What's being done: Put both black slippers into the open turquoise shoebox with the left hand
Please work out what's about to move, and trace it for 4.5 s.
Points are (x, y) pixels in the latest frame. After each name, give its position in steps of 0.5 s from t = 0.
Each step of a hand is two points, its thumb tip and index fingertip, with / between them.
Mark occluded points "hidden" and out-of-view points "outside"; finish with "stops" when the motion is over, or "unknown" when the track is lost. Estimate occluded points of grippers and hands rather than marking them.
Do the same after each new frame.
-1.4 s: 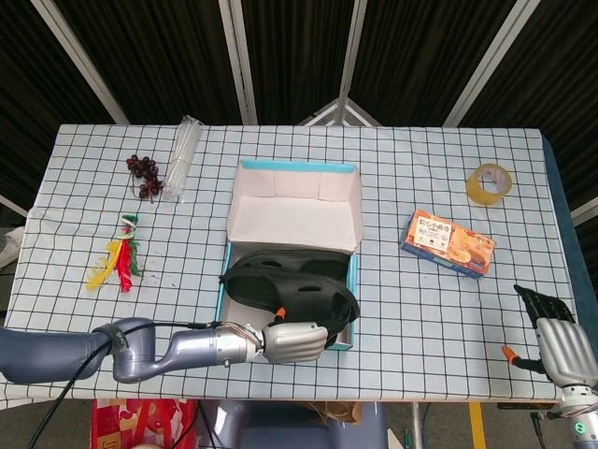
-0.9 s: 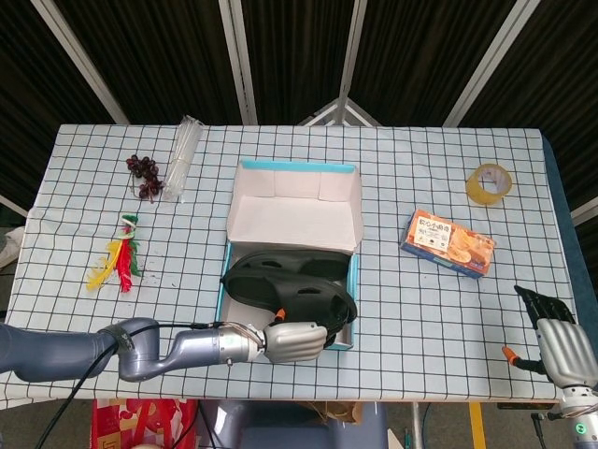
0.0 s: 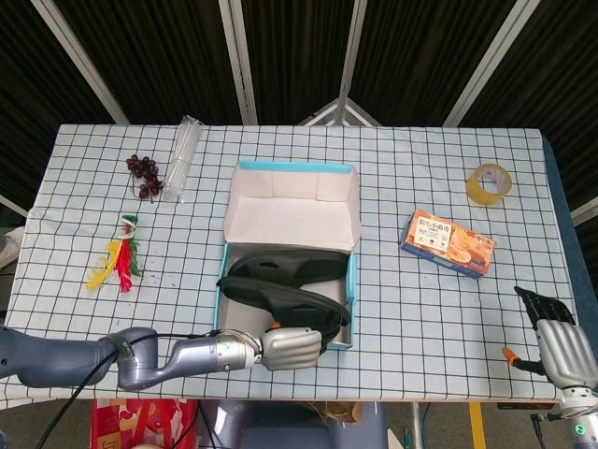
turquoise shoebox: (289, 254) (279, 252) (277, 252) (275, 253) (273, 257) stops
black slipper: (287, 268) (277, 267) (275, 267) (273, 268) stops
left robot hand: (278, 321)/(331, 324) (277, 321)/(329, 320) (279, 320)/(331, 316) (277, 319)/(328, 315) (274, 320)/(324, 315) (276, 320)/(328, 312) (280, 317)/(335, 302) (284, 314)/(328, 287) (200, 297)/(226, 247) (103, 307)/(106, 250)

